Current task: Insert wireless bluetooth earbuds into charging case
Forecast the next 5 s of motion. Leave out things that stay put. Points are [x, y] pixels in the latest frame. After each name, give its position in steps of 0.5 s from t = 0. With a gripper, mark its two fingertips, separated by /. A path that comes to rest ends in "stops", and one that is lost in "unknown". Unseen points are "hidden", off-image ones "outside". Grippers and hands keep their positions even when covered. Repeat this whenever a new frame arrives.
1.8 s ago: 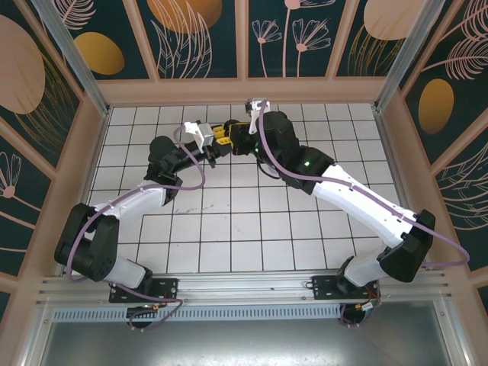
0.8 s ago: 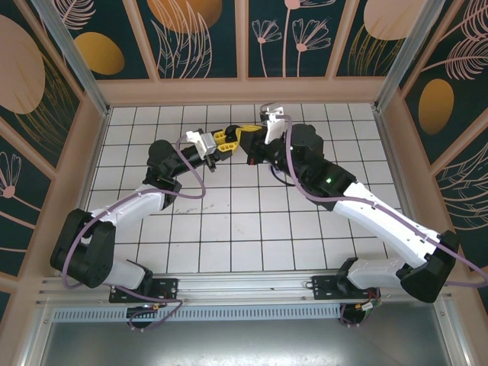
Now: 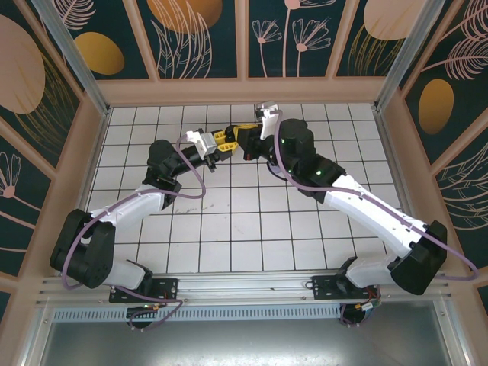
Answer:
black round charging case: [232, 133] [232, 133] [231, 132] [230, 132] [231, 131] [235, 133] [238, 136] [240, 138] stops
robot's left gripper: [236, 135]/[239, 141] [236, 135]/[238, 140] [235, 135]/[237, 139] [235, 135]/[238, 140] [236, 133]/[239, 138] [241, 135]/[243, 140] [242, 138]/[244, 143] [243, 140]/[245, 145] stops
robot's right gripper: [238, 127]/[239, 127] [236, 127]/[237, 127] [234, 127]/[235, 126] [233, 129]/[234, 129] [231, 124]/[240, 122] [238, 114]/[252, 112] [249, 117]/[262, 115] [247, 139]/[255, 135] [244, 139]/[251, 135] [243, 140]/[249, 137] [243, 139]/[247, 137]

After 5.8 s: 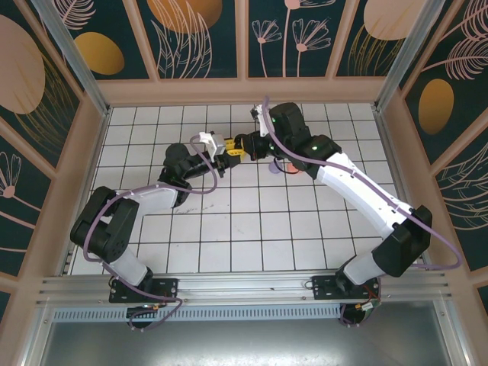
black round charging case: [242, 142] [241, 139] [241, 138] [239, 136] [239, 135] [240, 134] [241, 132] [242, 130] [244, 133] [246, 136] [248, 141]
robot's left gripper: [245, 144]/[247, 148] [244, 141]/[246, 145] [244, 138]/[246, 143] [244, 137]/[246, 142] [243, 136]/[246, 141] [244, 136]/[247, 141] [245, 135]/[247, 139] [246, 132]/[248, 137] [247, 135]/[250, 139] [249, 138]/[251, 142] [252, 136]/[254, 140]
robot's right gripper: [243, 140]/[245, 140] [252, 134]/[253, 133] [252, 124]/[253, 124] [248, 130]/[249, 129] [247, 128]/[248, 127] [245, 129]/[246, 128] [244, 130]/[246, 130] [241, 125]/[254, 122] [251, 88]/[258, 88] [242, 120]/[242, 119] [262, 126]/[264, 126]

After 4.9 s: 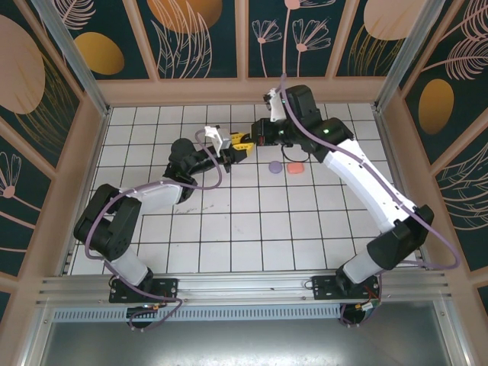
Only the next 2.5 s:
black round charging case: [247, 139] [251, 151] [255, 164] [257, 169] stops
robot's left gripper: [251, 138]/[253, 142] [256, 155]/[259, 155] [253, 171]/[258, 169] [234, 161]/[252, 156] [166, 130]/[195, 134] [139, 169]/[167, 169]
robot's right gripper: [252, 131]/[252, 131] [286, 144]/[291, 145] [289, 145]/[298, 148] [297, 131]/[323, 141] [345, 155]/[371, 167] [335, 166]/[362, 172]

